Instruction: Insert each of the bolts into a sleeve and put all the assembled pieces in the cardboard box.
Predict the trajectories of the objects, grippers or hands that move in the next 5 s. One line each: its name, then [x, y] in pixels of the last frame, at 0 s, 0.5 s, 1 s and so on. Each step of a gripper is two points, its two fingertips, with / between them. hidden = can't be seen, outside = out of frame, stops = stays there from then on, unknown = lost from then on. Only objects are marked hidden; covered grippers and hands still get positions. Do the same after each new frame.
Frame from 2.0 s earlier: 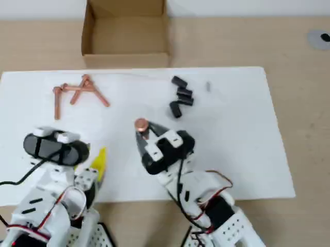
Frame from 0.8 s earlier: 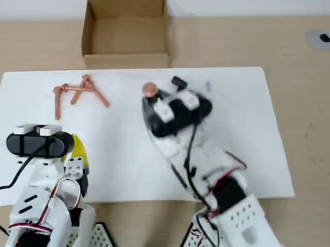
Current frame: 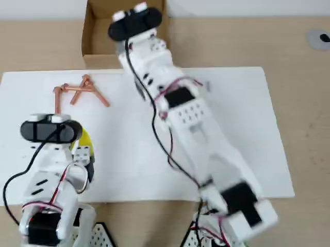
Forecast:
left gripper: [75, 128]/[80, 126] [67, 130]/[72, 128] [60, 129]/[65, 127] [60, 131]/[65, 129] [60, 133]/[65, 132] [56, 134]/[62, 132] [41, 130]/[54, 126] [35, 108]/[53, 105] [36, 98]/[55, 95] [42, 93]/[60, 89] [45, 90]/[60, 86]
right gripper: [119, 34]/[129, 30] [144, 29]/[153, 26] [146, 37]/[155, 34] [148, 42]/[157, 39] [151, 47]/[160, 44] [151, 49]/[162, 47] [152, 52]/[166, 48] [160, 57]/[175, 53] [169, 69]/[183, 65] [171, 76]/[186, 72] [167, 77]/[181, 73]

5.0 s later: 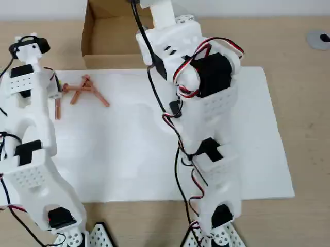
copper bolt: [57, 103] [57, 103] [58, 103] [59, 103] [47, 101] [41, 114] [37, 113] [29, 120] stops
left gripper: [45, 90]/[60, 86] [53, 94]/[66, 91] [54, 95]/[64, 93] [56, 96]/[62, 95] [44, 94]/[50, 93] [38, 107]/[45, 105] [34, 113]/[40, 112] [27, 120]/[34, 118] stops
right gripper: [167, 77]/[181, 73] [167, 77]/[181, 73] [167, 77]/[181, 73] [167, 77]/[181, 73] [166, 78]/[180, 74] [162, 83]/[177, 79] [159, 101]/[174, 96] [169, 104]/[185, 99] [169, 109]/[184, 104] [169, 112]/[183, 106] [169, 113]/[183, 107]

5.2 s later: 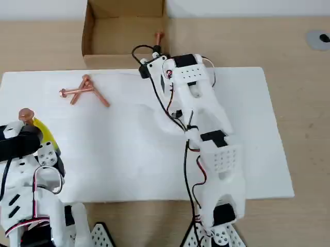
copper bolt: [28, 121] [28, 121] [28, 121] [28, 121] [28, 121] [26, 122] [31, 129] [40, 122] [49, 116] [57, 106] [91, 108]
black sleeve: [175, 109] [175, 109] [175, 109] [176, 109] [177, 109] hidden hidden hidden [141, 128] [134, 143] [130, 143]
left gripper: [26, 120]/[34, 118] [26, 120]/[34, 118] [26, 120]/[34, 118] [26, 120]/[34, 118] [26, 120]/[34, 118] [23, 123]/[30, 118] [29, 129]/[38, 125] [37, 123]/[46, 119] [45, 117]/[54, 113] [54, 107]/[63, 103] [87, 109]/[97, 107]
right gripper: [170, 113]/[184, 107] [169, 113]/[183, 107] [168, 113]/[182, 107] [169, 112]/[182, 107] [172, 111]/[182, 107] [163, 93]/[173, 89] [150, 115]/[159, 110] [143, 123]/[153, 117] [137, 131]/[146, 123] [129, 145]/[139, 136] [124, 145]/[135, 135]

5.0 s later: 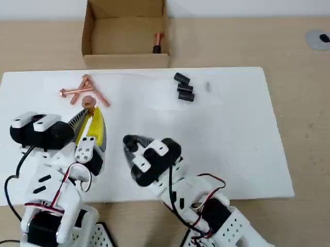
copper bolt: [91, 108] [113, 120] [112, 124] [113, 122] [110, 119] [108, 117] [107, 116] [107, 116] [112, 115] [116, 115] [115, 114]
black sleeve: [130, 143] [128, 146] [127, 148] [127, 148] [126, 148] [125, 147] [124, 145] stops
left gripper: [87, 109]/[97, 107] [110, 121]/[120, 121] [109, 125]/[119, 124] [109, 123]/[120, 122] [106, 118]/[117, 118] [103, 115]/[114, 114] [102, 113]/[112, 112] [101, 111]/[111, 109] [106, 112]/[116, 112] [112, 114]/[122, 114] [111, 113]/[122, 114]
right gripper: [124, 145]/[135, 135] [123, 149]/[131, 138] [121, 151]/[130, 140] [121, 151]/[130, 140] [120, 151]/[130, 140] [119, 150]/[129, 139] [118, 148]/[128, 137] [117, 147]/[127, 135] [119, 147]/[128, 136] stops

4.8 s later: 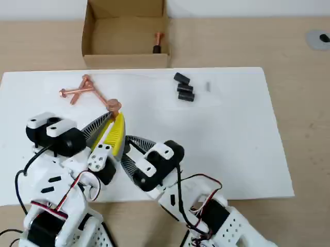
copper bolt: [115, 114] [115, 114] [114, 115] [124, 130] [127, 138] [142, 119] [148, 59] [121, 3] hidden hidden hidden
black sleeve: [125, 145] [127, 143] [128, 141] [128, 141] [129, 143] [142, 121] [149, 63] hidden hidden hidden hidden
left gripper: [111, 112]/[121, 113] [111, 114]/[122, 114] [110, 114]/[122, 115] [118, 127]/[129, 128] [107, 127]/[131, 132] [76, 133]/[105, 137] [52, 113]/[78, 108] [52, 110]/[78, 107] [49, 111]/[73, 106] [49, 105]/[73, 100] [50, 98]/[74, 95]
right gripper: [120, 147]/[128, 136] [122, 146]/[130, 134] [123, 144]/[131, 132] [124, 142]/[134, 130] [125, 144]/[134, 131] [135, 121]/[148, 111] [138, 63]/[156, 54] [117, 12]/[130, 5] [134, 22]/[145, 18] [144, 44]/[155, 42] [145, 46]/[157, 43]

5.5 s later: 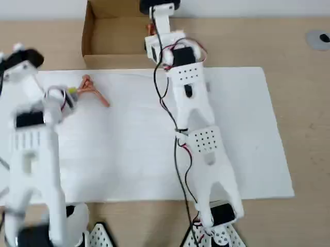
copper bolt: [76, 91] [76, 91] [76, 91] [76, 91] [76, 92] [71, 89] [67, 93] [58, 120] [59, 138] [63, 140] [63, 140]
left gripper: [52, 92]/[75, 90] [64, 81]/[66, 95] [66, 81]/[64, 99] [65, 84]/[63, 103] [65, 90]/[63, 105] [59, 89]/[57, 97] [55, 87]/[51, 94] [48, 109]/[50, 109] [49, 125]/[59, 123] [52, 130]/[67, 128] [51, 132]/[69, 128]
right gripper: [145, 47]/[159, 45] [177, 62]/[191, 60] [182, 66]/[197, 64] [181, 68]/[196, 65] stops

